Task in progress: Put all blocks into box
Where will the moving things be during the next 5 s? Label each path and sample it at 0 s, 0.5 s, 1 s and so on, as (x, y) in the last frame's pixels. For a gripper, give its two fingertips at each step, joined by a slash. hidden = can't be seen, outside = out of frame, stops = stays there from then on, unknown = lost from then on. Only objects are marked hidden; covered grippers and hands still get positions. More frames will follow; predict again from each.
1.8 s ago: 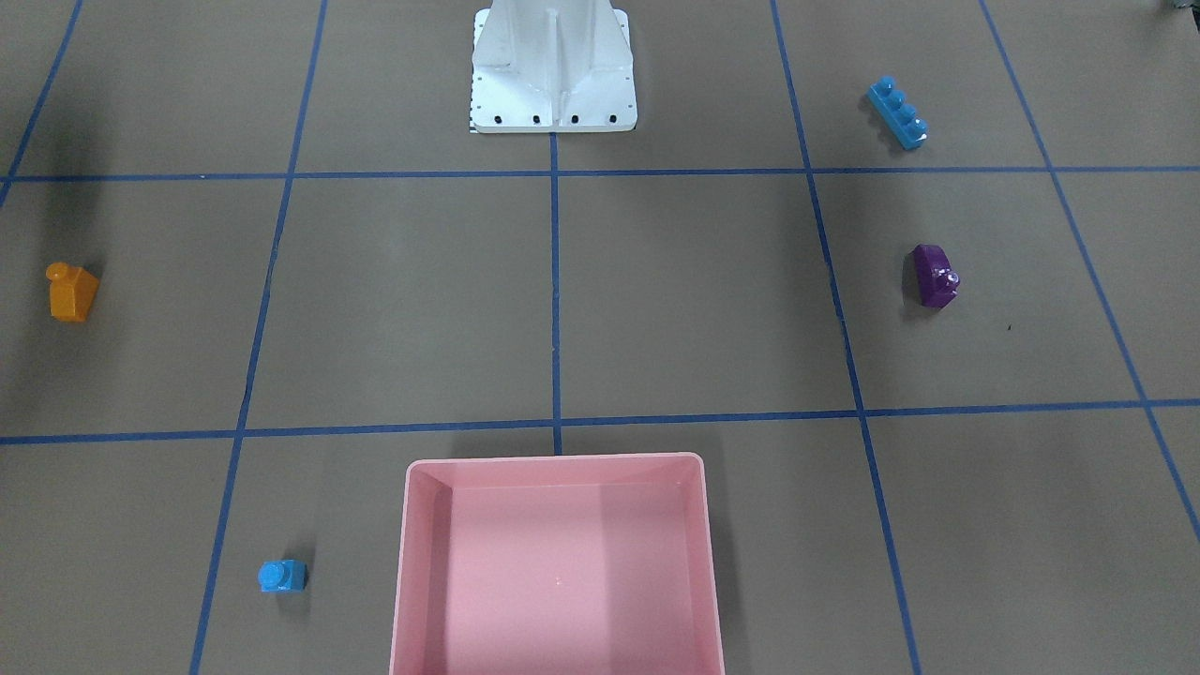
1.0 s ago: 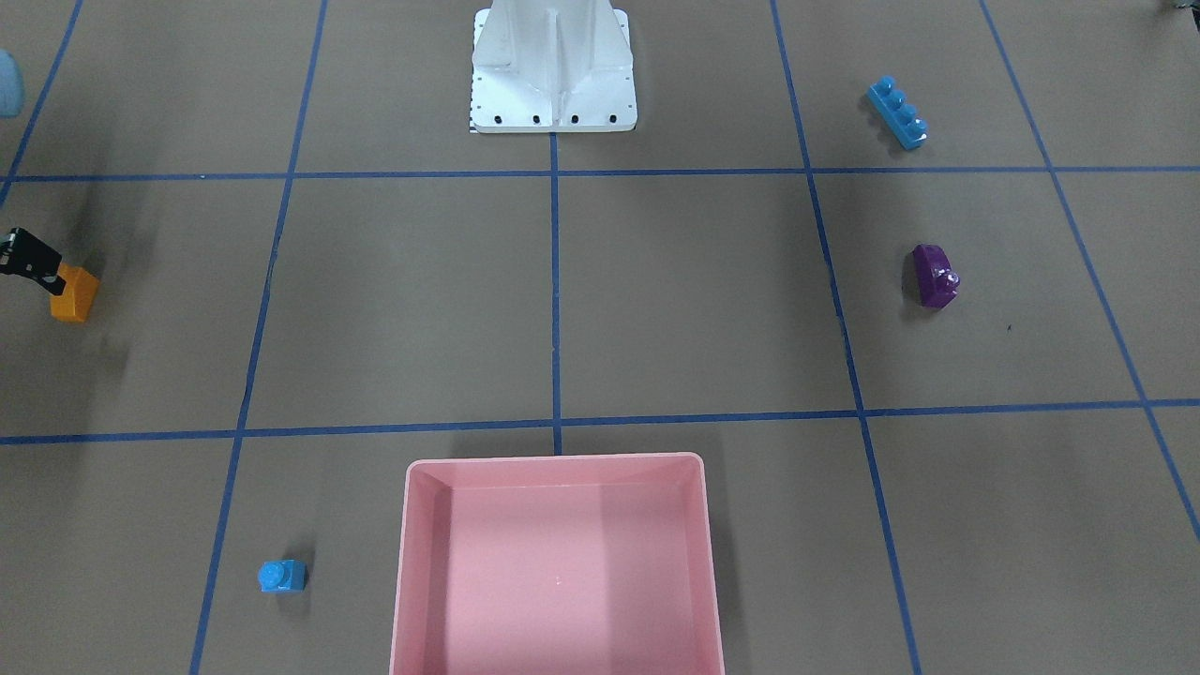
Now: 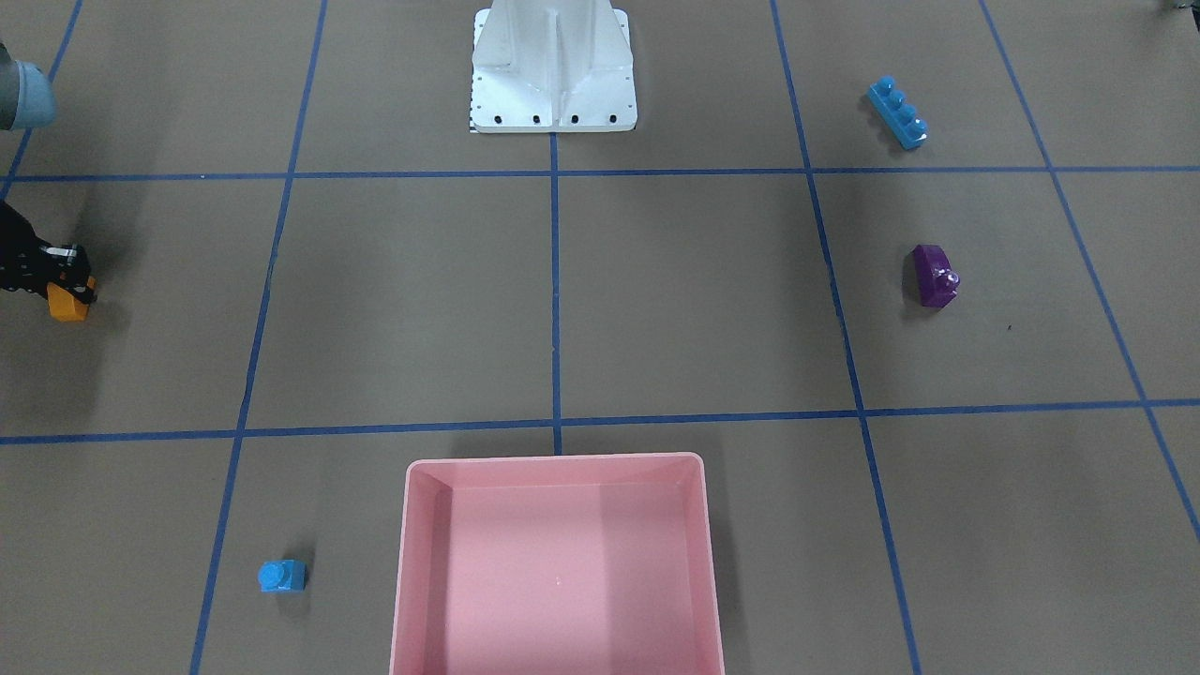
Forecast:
orange block: (71, 294) (120, 353) (168, 412) (271, 479) (431, 554) (489, 576) (508, 583) stops
robot's left gripper: outside outside outside outside outside outside outside outside/(1154, 267) (1072, 294)/(1011, 279) (988, 293)/(929, 281) (962, 296)/(922, 288)
robot's right gripper: (90, 299)/(60, 301) (104, 314)/(79, 317) (164, 393)/(135, 396) (293, 492)/(261, 491) (460, 554)/(426, 550) (515, 563)/(469, 559) (523, 572)/(438, 565) (447, 593)/(349, 588) (246, 533)/(138, 537) (133, 496)/(22, 507) (125, 490)/(16, 500)

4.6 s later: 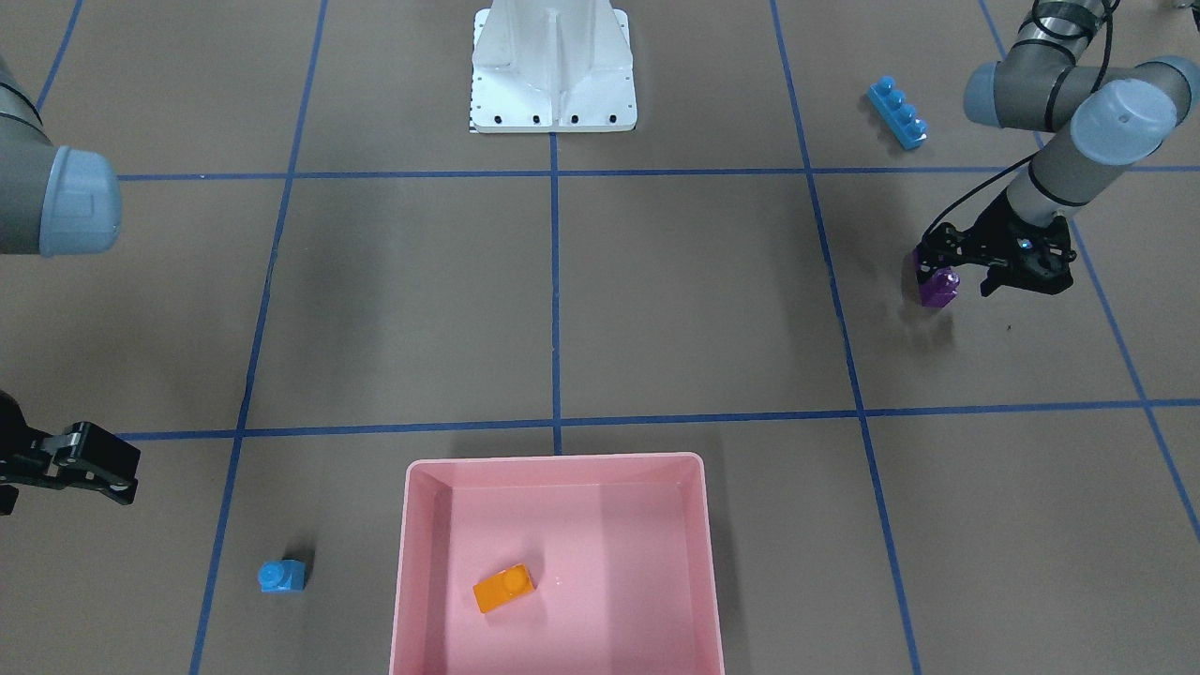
purple block: (936, 276) (949, 286) (903, 336) (817, 411) (731, 486) (668, 533) (610, 573) (599, 579) stops
small blue block: (283, 576) (283, 576) (283, 576) (283, 576) (283, 576) (283, 576) (283, 576) (279, 583) (275, 593) (271, 602) (282, 651)
robot's left gripper: (979, 293)/(920, 281) (959, 299)/(931, 294) (946, 321)/(923, 316) (877, 387)/(850, 384) (740, 490)/(708, 490) (681, 566)/(648, 570) (667, 563)/(589, 571) (656, 551)/(567, 558) (645, 544)/(557, 549) (640, 539)/(552, 544) (640, 541)/(551, 540)
robot's right gripper: (129, 494)/(19, 504) (124, 490)/(15, 499) (156, 483)/(53, 493) (184, 501)/(86, 513) (191, 513)/(95, 525) (205, 529)/(109, 540) (218, 549)/(124, 562) (288, 574)/(203, 580) (308, 571)/(250, 574) (293, 585)/(263, 585) (305, 657)/(270, 652)

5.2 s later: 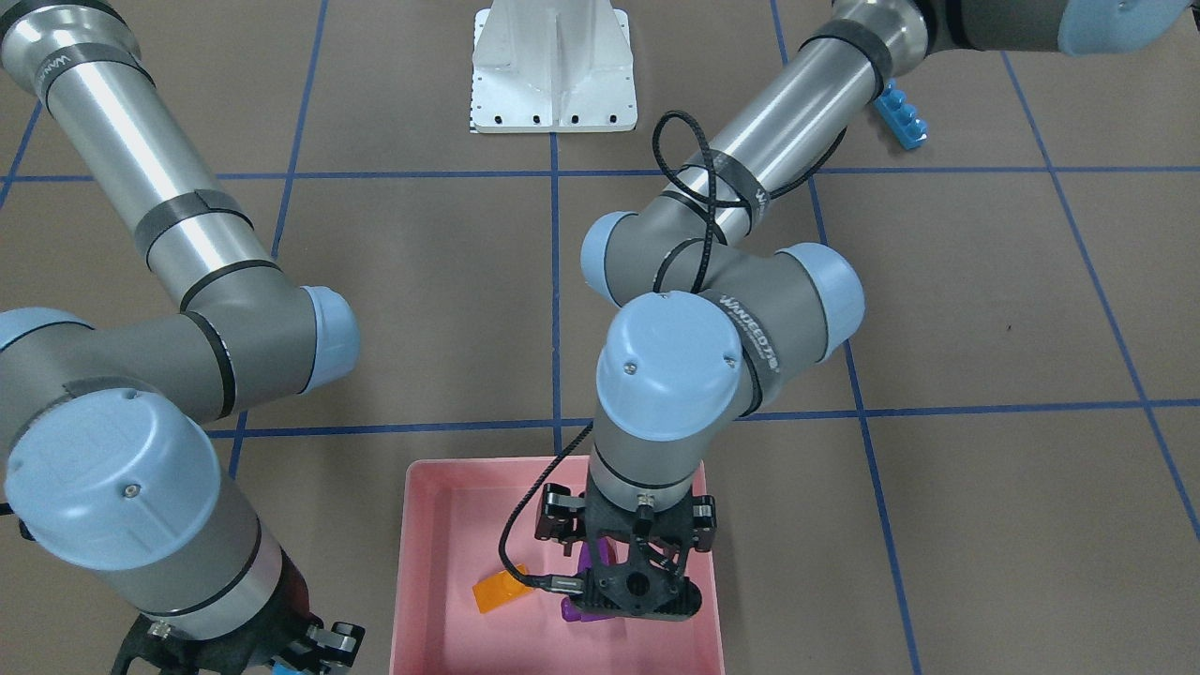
small blue block: (287, 671) (369, 662) (451, 653) (476, 651) stops
long blue block: (898, 113) (898, 113) (898, 113) (898, 113) (898, 113) (898, 113) (898, 113) (898, 113) (897, 115) (887, 129) (860, 165)
robot's left gripper: (665, 555)/(575, 546) (839, 585)/(749, 558) (931, 550)/(849, 520) (974, 460)/(899, 430) (1001, 303)/(934, 291) (952, 183)/(894, 186) (970, 111)/(915, 114) (926, 99)/(875, 105) (906, 100)/(869, 104) (891, 100)/(873, 102) (873, 106)/(855, 106)
robot's right gripper: (329, 669)/(293, 662) (441, 629)/(407, 622) (500, 593)/(438, 580) (444, 628)/(347, 614) (340, 599)/(233, 591) (211, 506)/(102, 504) (129, 413)/(20, 416) (113, 385)/(6, 389) (114, 379)/(6, 385) (114, 380)/(6, 385) (104, 384)/outside

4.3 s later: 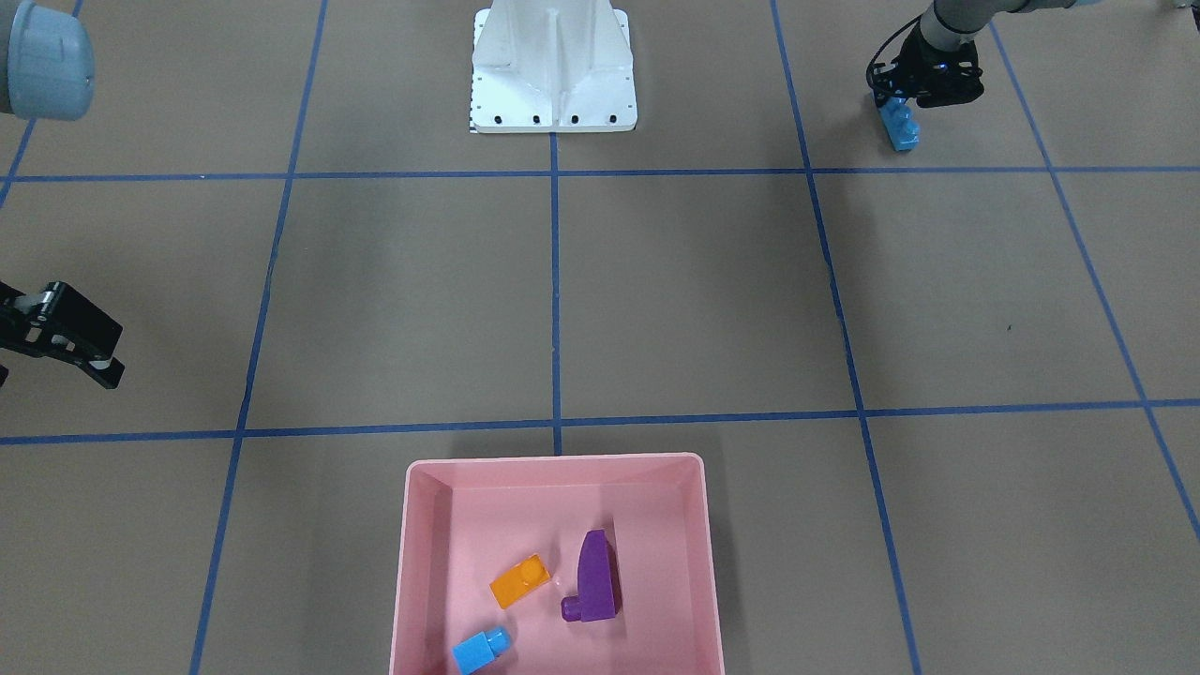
long blue block: (896, 116) (869, 153) (843, 189) (779, 279) (707, 415) (686, 534) (674, 606) stops
robot's left gripper: (896, 102)/(877, 104) (879, 97)/(861, 97) (847, 152)/(828, 148) (777, 258)/(752, 256) (676, 411)/(644, 414) (689, 521)/(656, 526) (719, 538)/(637, 543) (755, 526)/(665, 517) (908, 503)/(817, 474) (1098, 464)/(1009, 425) (1175, 419)/(1088, 379)
robot's right gripper: (115, 379)/(7, 385) (110, 383)/(3, 388) (96, 383)/outside (88, 384)/outside (81, 386)/outside (78, 390)/outside (75, 398)/outside (41, 377)/outside outside outside outside

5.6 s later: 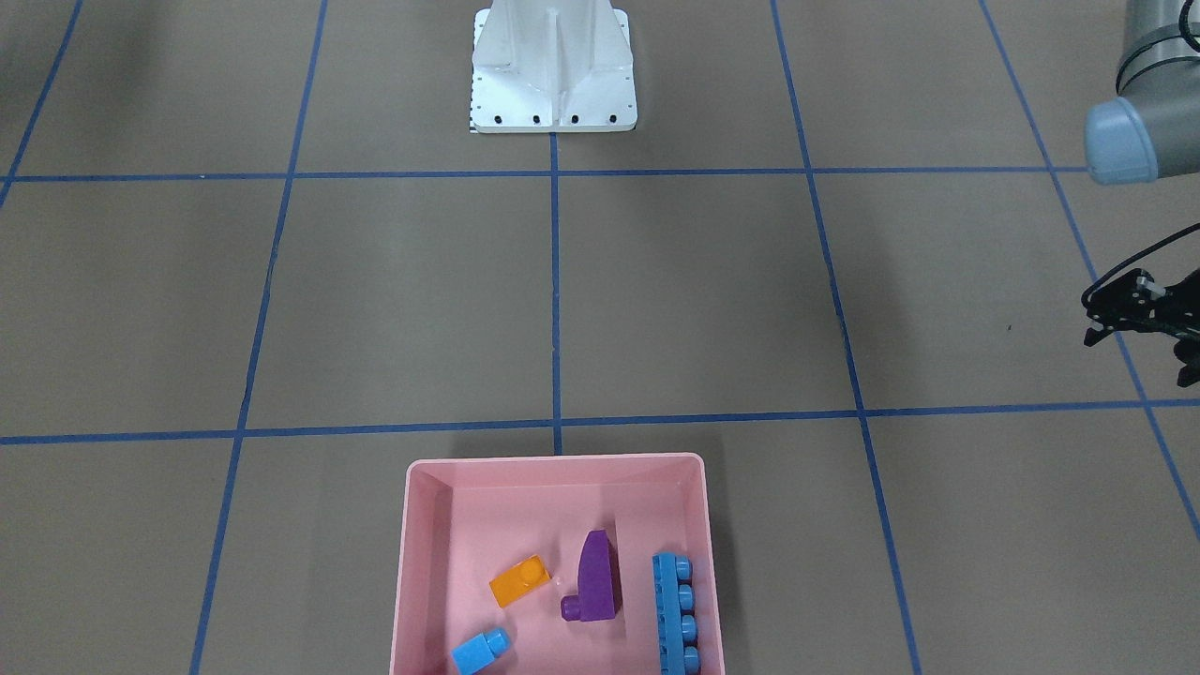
green block: hidden hidden hidden hidden hidden hidden hidden hidden hidden (24, 441) (241, 539)
robot's left gripper: (1175, 380)/(1090, 342) (1172, 376)/(1088, 338) (1170, 376)/(1086, 338) (1168, 376)/(1084, 338) (1168, 376)/(1084, 338) (1163, 376)/(1080, 337) (1157, 376)/(1075, 337) (1153, 377)/(1069, 341) (1148, 382)/(1063, 347) (1135, 385)/(1051, 351) (1127, 399)/(1044, 366)
robot's right gripper: outside outside outside outside outside outside outside outside outside (23, 443)/outside (259, 549)/(228, 544)

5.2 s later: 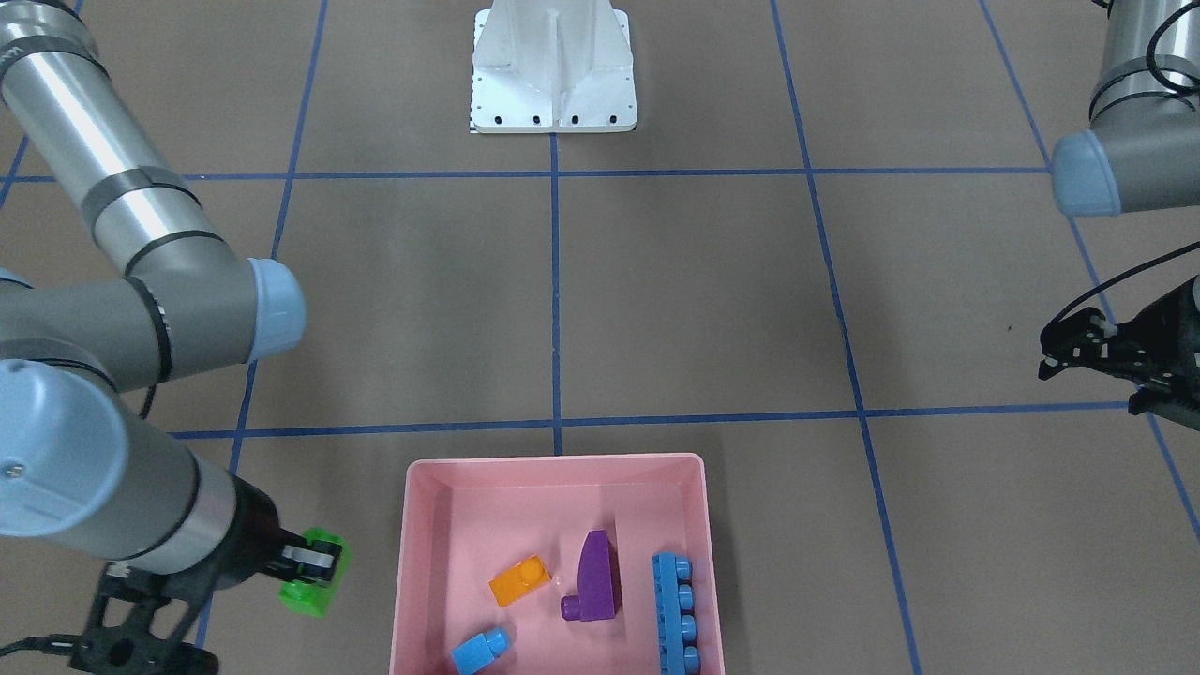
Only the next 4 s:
orange block: (519, 581) (531, 586) (543, 590) stops
green block: (315, 572) (381, 570) (448, 569) (482, 568) stops
robot's left gripper: (1127, 407)/(1044, 374) (1124, 415)/(1042, 382) (1129, 404)/(1048, 378) outside/(1117, 364) outside outside outside outside outside
robot's right gripper: (330, 573)/(298, 567) (461, 573)/(429, 567) (489, 582)/(410, 566) (403, 600)/(315, 590) (206, 578)/(109, 579) outside outside outside outside

